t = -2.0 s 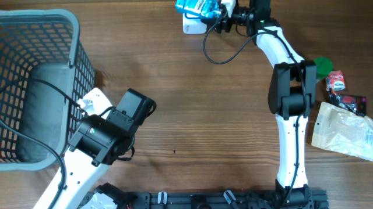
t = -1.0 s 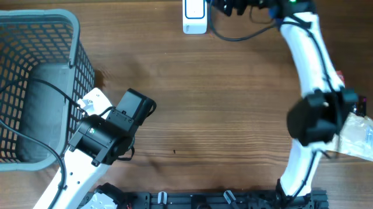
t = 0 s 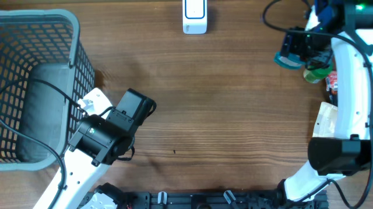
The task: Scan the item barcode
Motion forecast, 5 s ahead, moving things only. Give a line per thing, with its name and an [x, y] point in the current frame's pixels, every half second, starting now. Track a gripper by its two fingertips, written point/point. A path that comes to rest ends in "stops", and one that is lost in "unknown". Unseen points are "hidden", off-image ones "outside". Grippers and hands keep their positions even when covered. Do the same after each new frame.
blue mouthwash bottle: [293, 56] [313, 76] [323, 87] [321, 90] stops
robot's left gripper: [100, 130]/[127, 109] [100, 130]/[127, 109] [100, 130]/[127, 109] [100, 130]/[127, 108] [100, 130]/[127, 109] [98, 125]/[125, 102] [77, 65]/[84, 31] [18, 45]/[52, 16] outside/[44, 55] [18, 124]/[81, 122] [21, 157]/[87, 155]
robot's right gripper: [285, 54]/[309, 62] [308, 73]/[327, 85] [314, 81]/[333, 95] [313, 76]/[333, 97] [312, 77]/[334, 100] outside/[371, 12] outside outside outside outside outside

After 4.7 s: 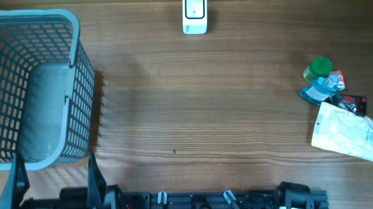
robot's left gripper: [17, 149]/[84, 146] [23, 156]/[90, 155] outside/[65, 167] outside/[55, 164] [31, 118]/[85, 114] [58, 105]/[101, 103] [66, 103]/[107, 103] [71, 103]/[112, 104] [91, 110]/[123, 109] stops
robot's right gripper: outside outside outside outside [324, 109]/[351, 102] [304, 101]/[323, 102] [293, 103]/[311, 109] [295, 103]/[311, 114] [291, 106]/[303, 122] [293, 100]/[304, 114] [292, 101]/[306, 112]

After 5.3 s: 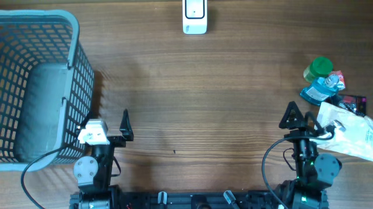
robot's right gripper: [292, 103]/[308, 112] [281, 104]/[298, 109] [289, 102]/[305, 110] [283, 103]/[309, 109] [275, 106]/[307, 107] stops

